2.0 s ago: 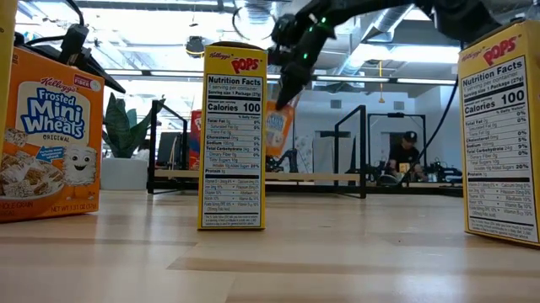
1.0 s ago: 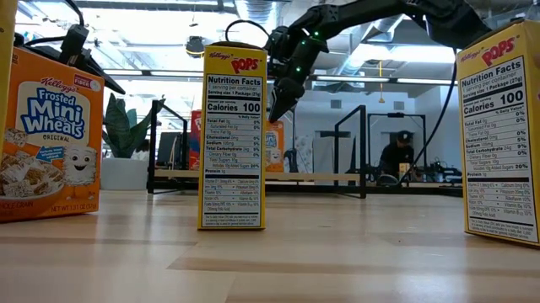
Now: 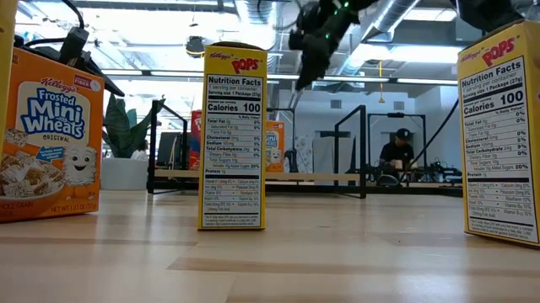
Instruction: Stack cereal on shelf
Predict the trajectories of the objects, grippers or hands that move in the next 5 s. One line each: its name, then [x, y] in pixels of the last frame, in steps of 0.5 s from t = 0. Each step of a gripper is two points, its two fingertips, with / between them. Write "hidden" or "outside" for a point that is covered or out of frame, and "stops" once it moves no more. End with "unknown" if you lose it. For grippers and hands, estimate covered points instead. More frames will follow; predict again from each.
orange Mini Wheats box: [268, 147] [266, 147] [262, 147] [264, 147] [269, 147] [267, 147] [261, 147] stops
robot's right gripper: [295, 90]/[295, 90] [291, 127]/[291, 127] [276, 121]/[276, 122] [276, 121]/[276, 121] [285, 120]/[285, 120] [285, 133]/[285, 133] [275, 128]/[275, 128] [288, 113]/[289, 113] [360, 72]/[366, 78] outside/[428, 25] outside/[492, 59]

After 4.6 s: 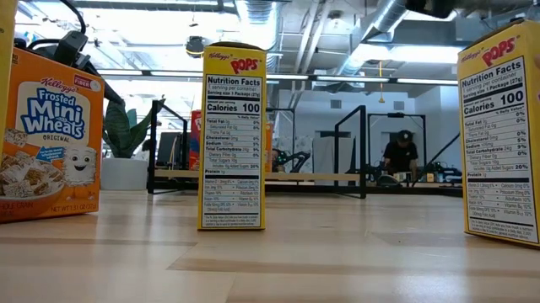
yellow Corn Pops box: [516, 135] [517, 135] [518, 135] [517, 136] [512, 138] [512, 138] [512, 138] [512, 138] [502, 139] [427, 115] [334, 96]
robot's right gripper: outside/[434, 16] outside/[477, 69] outside/[470, 81] outside/[463, 88] outside/[465, 77] outside/[466, 63] outside/[474, 83] outside/[480, 96] [529, 61]/[480, 96] [440, 59]/[420, 76] [314, 66]/[312, 70]

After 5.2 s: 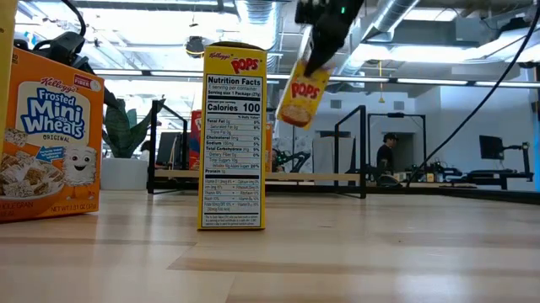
yellow Corn Pops box: [302, 94] [301, 122] [300, 145] stops
robot's right gripper: [304, 75]/[304, 77] [309, 118]/[308, 118] [298, 129]/[297, 130] [297, 130]/[296, 131] [297, 129]/[297, 131] [310, 82]/[311, 84] [359, 15]/[370, 38] outside outside outside outside

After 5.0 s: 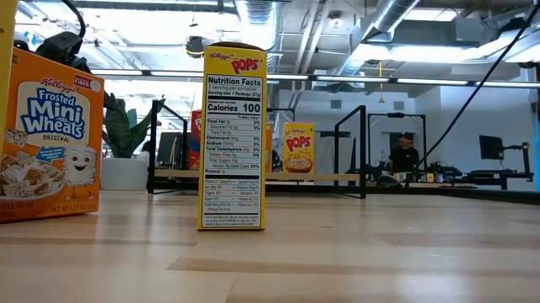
orange Mini Wheats box: hidden hidden [501, 113] [339, 102] [285, 117] [281, 132] [276, 140] [268, 143] stops
robot's right gripper: outside outside [514, 59]/[505, 79] [333, 71]/[335, 80] [284, 103]/[283, 106] [281, 120]/[279, 121] [276, 116]/[273, 117] [269, 107]/[268, 105] [280, 83]/[280, 85] [274, 112]/[274, 112] [279, 116]/[279, 116]

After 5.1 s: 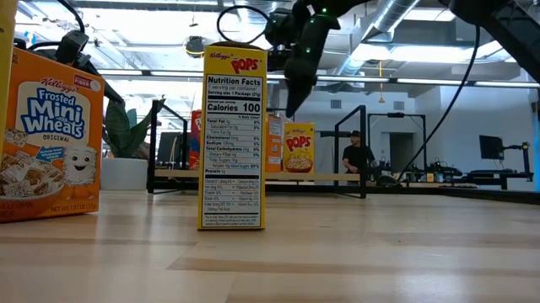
robot's right gripper: [287, 118]/[287, 118] [272, 111]/[272, 112] [276, 120]/[276, 120] [272, 127]/[272, 127] [271, 127]/[271, 127] [278, 117]/[278, 117] [255, 105]/[255, 105] [259, 109]/[259, 109] [256, 108]/[256, 108] stops

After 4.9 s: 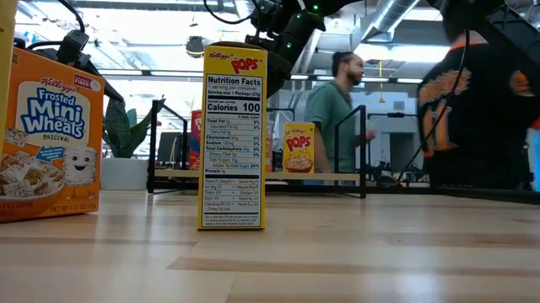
robot's left gripper: [109, 125]/[123, 98] [109, 125]/[123, 98] [110, 125]/[123, 98] [110, 125]/[123, 97] [110, 125]/[123, 97] [109, 126]/[123, 99] [101, 138]/[112, 109] [95, 89]/[89, 40] outside outside outside
robot's right gripper: [255, 107]/[255, 107] [253, 106]/[253, 106] [256, 114]/[256, 114] [260, 116]/[260, 116] [266, 117]/[266, 116] [275, 58]/[274, 59] outside/[281, 21] outside outside outside outside

